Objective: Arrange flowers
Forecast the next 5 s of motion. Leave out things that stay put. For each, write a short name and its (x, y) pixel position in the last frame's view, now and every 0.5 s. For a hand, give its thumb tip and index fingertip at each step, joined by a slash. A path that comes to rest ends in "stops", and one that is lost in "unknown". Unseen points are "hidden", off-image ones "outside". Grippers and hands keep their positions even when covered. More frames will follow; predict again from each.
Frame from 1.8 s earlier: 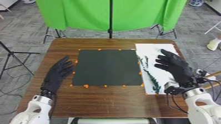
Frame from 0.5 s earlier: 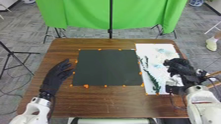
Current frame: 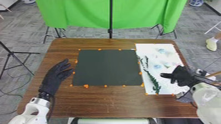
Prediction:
green fern leaf: (153, 82) (153, 82) (153, 82) (153, 82) (153, 82) (152, 82) (154, 81) (146, 75) (126, 65) (105, 63) (93, 73)
left: (72, 73)/(74, 70) (73, 73)/(74, 69) (73, 72)/(75, 69) (73, 72)/(75, 69) (73, 73)/(76, 69) (74, 73)/(76, 69) (74, 73)/(76, 69) (68, 75)/(70, 71) (56, 79)/(59, 75) (49, 82)/(52, 78) (57, 81)/(61, 77)
right: (172, 82)/(161, 75) (169, 86)/(157, 80) (167, 89)/(154, 85) (163, 90)/(152, 87) (158, 91)/(150, 89) (155, 92)/(151, 89) (157, 91)/(154, 88) (149, 85)/(146, 82) (128, 72)/(125, 69) (107, 68)/(104, 65) (95, 80)/(92, 78)

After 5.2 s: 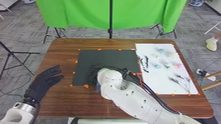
branched sprig with small buds: (181, 82) (181, 82) (181, 82) (181, 82) (181, 82) (181, 82) (181, 82) (181, 82) (181, 82) (176, 76) (170, 68)
left: (60, 80)/(64, 76) (64, 80)/(68, 76) (65, 79)/(69, 75) (63, 80)/(67, 76) (61, 81)/(64, 77) (58, 84)/(61, 80) stops
right: (92, 83)/(89, 81) (90, 83)/(86, 81) (89, 83)/(86, 81) (94, 81)/(85, 76) (100, 61)/(85, 56) (170, 54)/(155, 50) (204, 73)/(190, 69) (199, 84)/(184, 81) (195, 87)/(183, 85) (188, 82)/(178, 79) (180, 75)/(173, 72)

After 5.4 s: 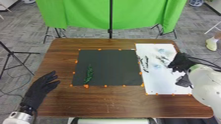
branched sprig with small buds: (166, 62) (122, 66) (102, 73) (103, 73) (103, 75) stops
left: (57, 85)/(60, 82) (59, 86)/(62, 82) (60, 86)/(64, 82) (61, 86)/(64, 82) stops
right: (173, 70)/(168, 66) (128, 71)/(125, 68) (110, 79)/(107, 76) (109, 80)/(106, 78) (109, 82)/(105, 80) (108, 80)/(102, 74) (121, 62)/(112, 54) (148, 61)/(139, 58) (153, 62)/(143, 59) (149, 63)/(141, 61) (145, 65)/(140, 63)

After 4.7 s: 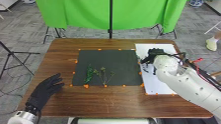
dark forked leafy sprig: (143, 63) (143, 63) (142, 64) (140, 64) stops
right: (147, 64)/(140, 62) (144, 65)/(139, 63) (143, 68)/(139, 65) (143, 69)/(140, 65) (144, 70)/(140, 66) (143, 71)/(138, 67) (142, 71)/(137, 69) (142, 71)/(137, 69) (141, 72)/(138, 69) (142, 73)/(137, 70) (143, 73)/(137, 70)

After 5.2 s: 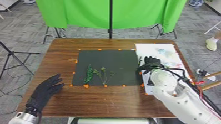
dark forked leafy sprig: (139, 65) (138, 64) (135, 61) (133, 59) (126, 69) (122, 76) stops
right: (143, 74)/(137, 70) (142, 73)/(138, 68) (142, 70)/(139, 66) (139, 67)/(136, 64) (129, 75)/(126, 71) (126, 82)/(122, 78) (125, 83)/(121, 79) (123, 82)/(120, 76) (123, 74)/(123, 66) (132, 64)/(133, 58) (147, 67)/(148, 59)

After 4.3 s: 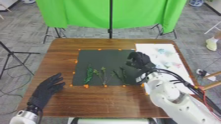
light blue flower: (157, 66) (157, 66) (157, 66) (152, 63) (127, 52) (85, 66) (79, 73) (79, 73) (82, 72) (83, 76) (83, 76)
left: (62, 87)/(65, 83) (62, 87)/(65, 83) (62, 87)/(65, 83) (62, 87)/(65, 83) (62, 87)/(65, 83) (59, 82)/(62, 78) (60, 81)/(64, 77) (61, 81)/(65, 77) (62, 82)/(66, 78) (62, 83)/(66, 79) (59, 87)/(62, 83)
right: (126, 63)/(128, 58) (141, 66)/(142, 59) (156, 69)/(156, 60) (151, 66)/(152, 61) (128, 56)/(127, 51) (87, 69)/(84, 63) (81, 75)/(77, 69) (81, 75)/(77, 69) (83, 74)/(77, 67) (82, 74)/(77, 64) (98, 53)/(95, 39)

